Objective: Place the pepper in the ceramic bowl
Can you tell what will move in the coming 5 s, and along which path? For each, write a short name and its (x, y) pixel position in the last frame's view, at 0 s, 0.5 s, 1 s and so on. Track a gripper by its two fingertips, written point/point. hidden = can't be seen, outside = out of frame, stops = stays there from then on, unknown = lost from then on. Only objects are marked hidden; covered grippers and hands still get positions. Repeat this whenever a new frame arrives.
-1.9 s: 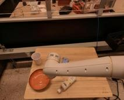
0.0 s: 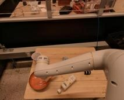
orange pepper: (53, 74) (57, 79) (56, 76) (57, 71) (56, 70) (56, 70) (56, 70) (55, 68) (53, 66) (51, 63) (44, 71)
robot gripper: (49, 79)/(44, 72) (49, 82)/(44, 73) (49, 82)/(43, 74) (53, 82)/(46, 73) (61, 80)/(52, 69) (61, 76)/(52, 67) (61, 72)/(53, 65) (57, 69)/(53, 66) (55, 67)/(51, 64) (53, 65)/(49, 62) (46, 72)/(42, 70)

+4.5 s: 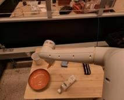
orange pepper: (51, 63) (44, 71) (37, 80) (35, 83) (37, 82) (40, 81) stops
robot gripper: (53, 65)/(49, 62) (46, 72)/(42, 70) (40, 80)/(34, 77) (40, 81)/(30, 76) (41, 79)/(29, 72) (35, 79)/(32, 77) (34, 83)/(31, 82) stops

